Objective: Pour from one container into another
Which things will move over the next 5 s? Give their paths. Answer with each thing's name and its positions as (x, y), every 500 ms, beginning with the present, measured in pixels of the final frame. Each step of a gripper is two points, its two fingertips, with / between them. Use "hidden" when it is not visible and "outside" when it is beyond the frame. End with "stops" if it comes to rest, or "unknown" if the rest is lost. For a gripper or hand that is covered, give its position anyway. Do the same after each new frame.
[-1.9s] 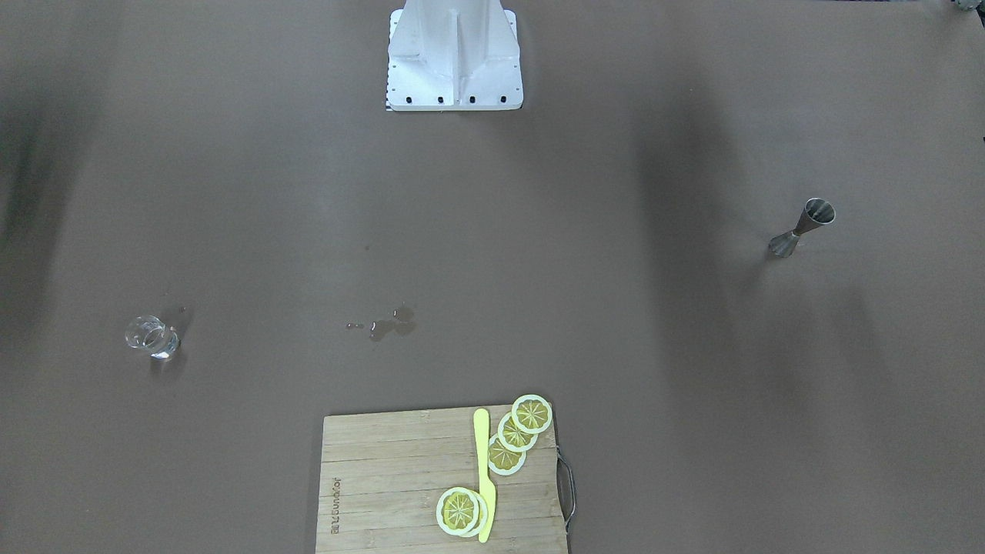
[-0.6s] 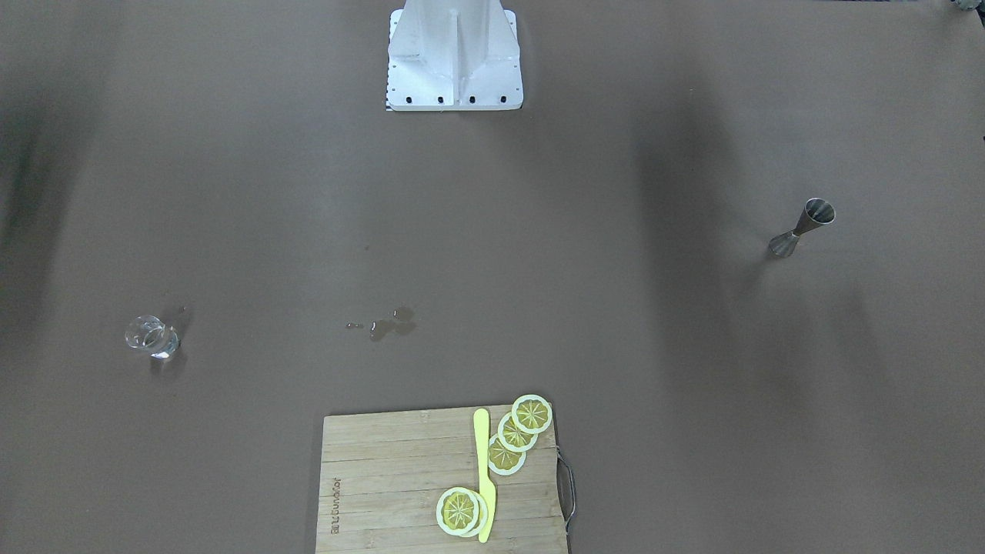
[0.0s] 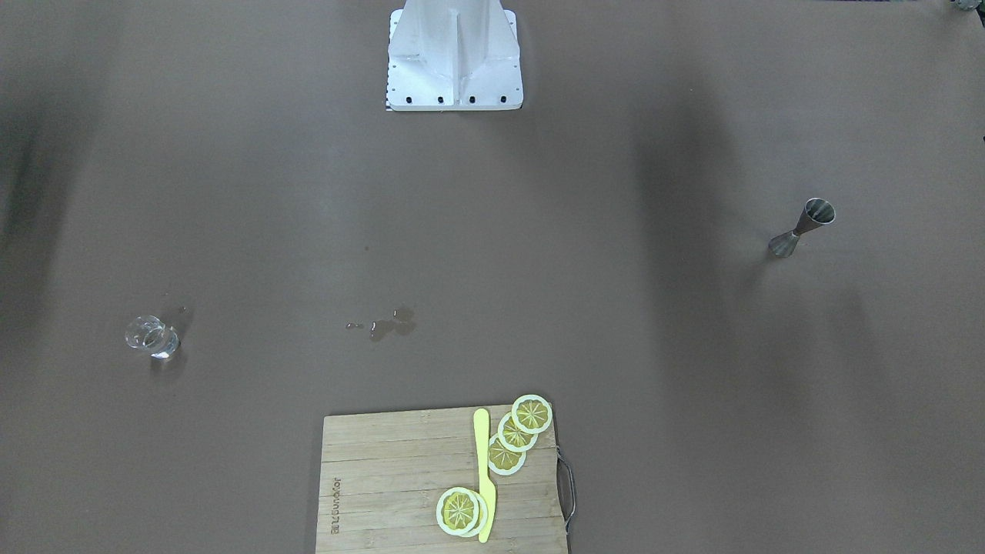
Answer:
robot's left gripper: outside outside outside outside outside outside outside outside/(983, 145) outside/(974, 145) outside/(958, 148) (972, 170)/(921, 151)
robot's right gripper: outside outside outside outside outside outside outside outside outside outside (51, 289)/outside

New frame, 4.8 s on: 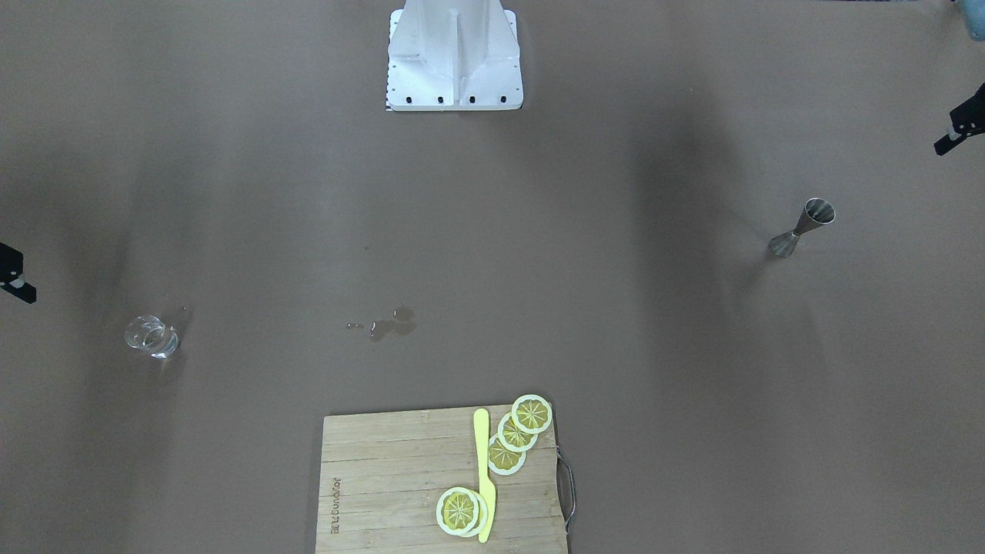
robot's left gripper: outside/(939, 151) (957, 158)/(905, 137) outside/(940, 144) outside/(970, 134) outside/(967, 140) outside/(940, 154) outside/(930, 163) (973, 182)/(908, 167) (917, 198)/(863, 180) (862, 205)/(813, 189) (847, 204)/(799, 190)
robot's right gripper: (29, 300)/outside (50, 272)/outside (52, 258)/outside (80, 261)/(33, 314) (74, 265)/(34, 319) (97, 261)/(65, 317) (123, 265)/(95, 316) (108, 279)/(78, 329) (108, 305)/(78, 357) (125, 314)/(98, 367) (142, 317)/(118, 370)

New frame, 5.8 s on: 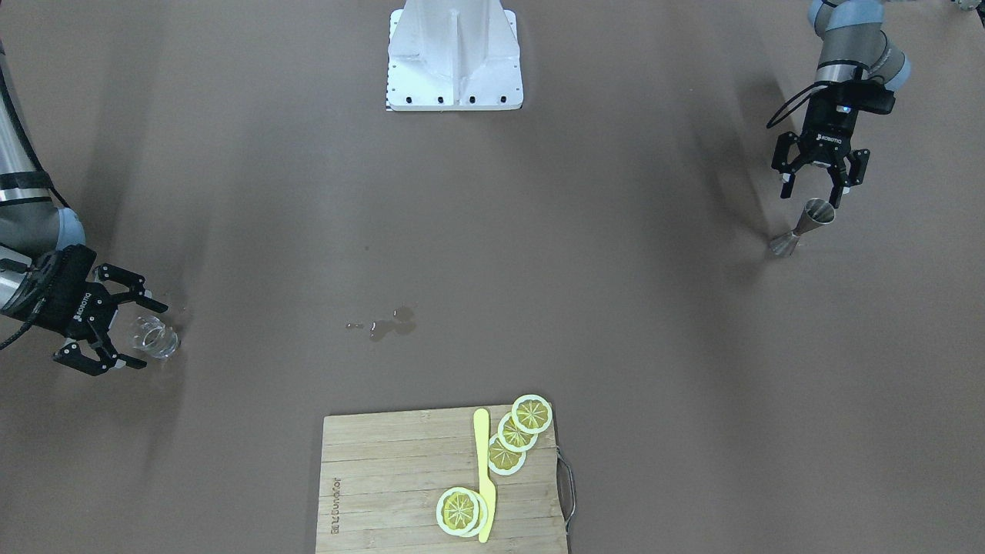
small clear glass cup: (152, 337) (152, 337) (152, 337) (152, 337) (152, 337) (152, 337) (150, 336) (138, 335) (116, 333) (109, 330) (111, 327)
steel double-cone jigger: (802, 228) (802, 228) (802, 228) (802, 228) (803, 228) (804, 228) (805, 228) (806, 229) (801, 229) (776, 224) (747, 251)
robot's left gripper: (831, 210)/(787, 200) (837, 222)/(793, 221) (822, 228)/(786, 227) (820, 232)/(786, 232) (823, 235)/(792, 236) (826, 239)/(798, 242) (819, 241)/(792, 244) (814, 244)/(799, 246) (811, 245)/(799, 247) (788, 240)/(776, 240) (740, 254)/(727, 253)
robot's right gripper: (166, 313)/(146, 364) (167, 311)/(149, 361) (165, 312)/(148, 359) (164, 315)/(148, 359) (166, 316)/(150, 360) (171, 317)/(157, 359) (172, 322)/(161, 355) (157, 327)/(147, 355) (133, 327)/(121, 356) (127, 324)/(112, 354) (136, 326)/(122, 357)

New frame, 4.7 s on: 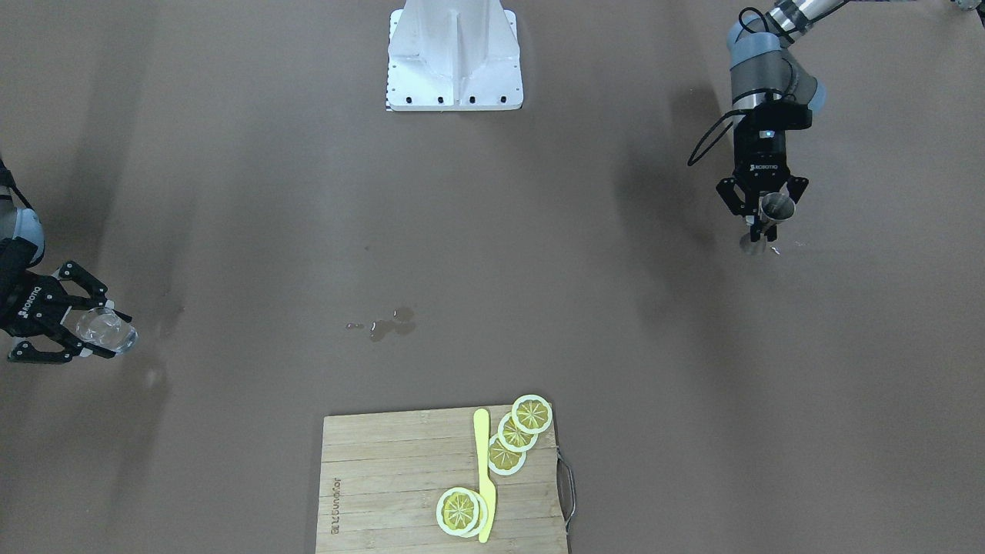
small clear glass cup: (106, 329) (113, 326) (121, 323) (137, 309) (183, 264) (228, 219) (244, 209) (252, 211) (260, 213) (274, 210) (292, 204)
steel double-cone jigger: (766, 222) (735, 269) (704, 317) (666, 353) (608, 355) (549, 357) (512, 339) (481, 315) (450, 291) (431, 275) (418, 261)
robot's left gripper: (770, 242)/(757, 242) (732, 264)/(718, 263) (720, 314)/(704, 315) (685, 384)/(668, 383) (629, 399)/(611, 397) (572, 393)/(556, 390) (504, 359)/(489, 355) (466, 329)/(452, 324) (456, 315)/(444, 310) (423, 292)/(412, 285) (404, 271)/(393, 265)
robot's right gripper: (130, 324)/(116, 354) (137, 326)/(122, 358) (126, 321)/(106, 360) (173, 308)/(153, 349) (235, 238)/(220, 277) (263, 207)/(252, 243) (271, 209)/(260, 245) (273, 214)/(263, 249) (280, 217)/(270, 251) (288, 212)/(279, 246) (304, 202)/(297, 236)

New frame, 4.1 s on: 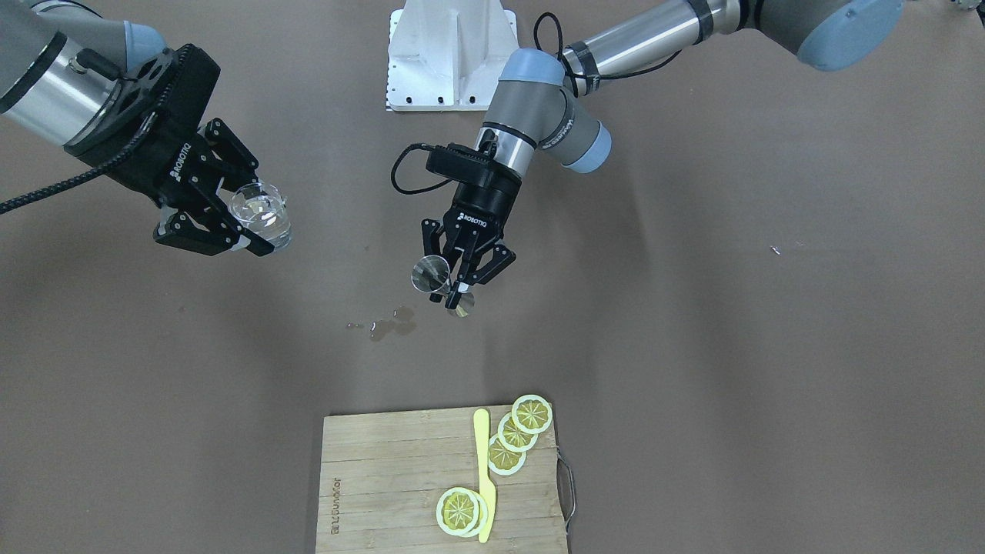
small clear glass cup: (262, 214) (279, 208) (296, 203) (311, 200) (319, 205) (326, 211) (328, 211) (328, 208) (332, 207) (337, 207) (343, 209)
steel double-cone jigger: (442, 285) (428, 271) (414, 257) (405, 244) (412, 234) (420, 224) (416, 225) (408, 230) stops
robot's left gripper: (449, 309)/(437, 304) (417, 285)/(406, 279) (402, 269)/(392, 263) (410, 270)/(400, 263) (407, 258)/(397, 251) (419, 243)/(409, 236) (420, 250)/(410, 243) (411, 253)/(401, 247) stops
robot's right gripper: (282, 216)/(273, 250) (292, 209)/(283, 244) (309, 200)/(302, 233) (326, 200)/(321, 231) (326, 212)/(325, 241) (332, 214)/(333, 242) (334, 210)/(335, 238) (333, 209)/(334, 237) (336, 207)/(337, 235) (339, 207)/(341, 235) (345, 207)/(347, 235)

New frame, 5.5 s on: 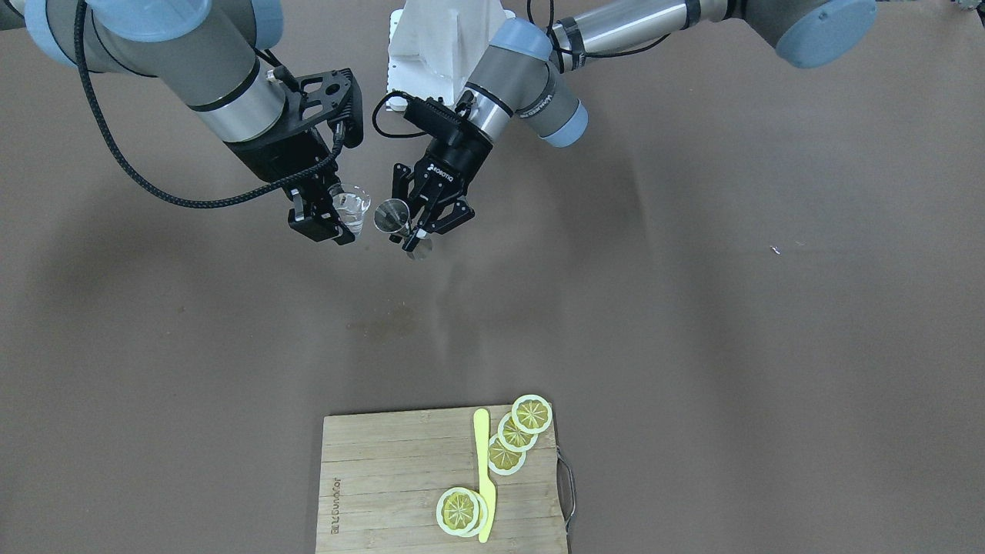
small clear glass cup: (349, 211) (353, 213) (357, 216) (356, 220) (352, 227) (353, 234) (342, 237) (350, 229) (362, 219) (359, 217) (355, 215)
robot's right gripper: (349, 212)/(350, 240) (349, 218)/(349, 246) (347, 218)/(348, 247) (351, 216)/(355, 244) (342, 221)/(348, 248) (349, 227)/(356, 256) (328, 231)/(338, 260) (342, 224)/(354, 252) (349, 211)/(361, 239) (347, 206)/(360, 233) (354, 202)/(366, 229)

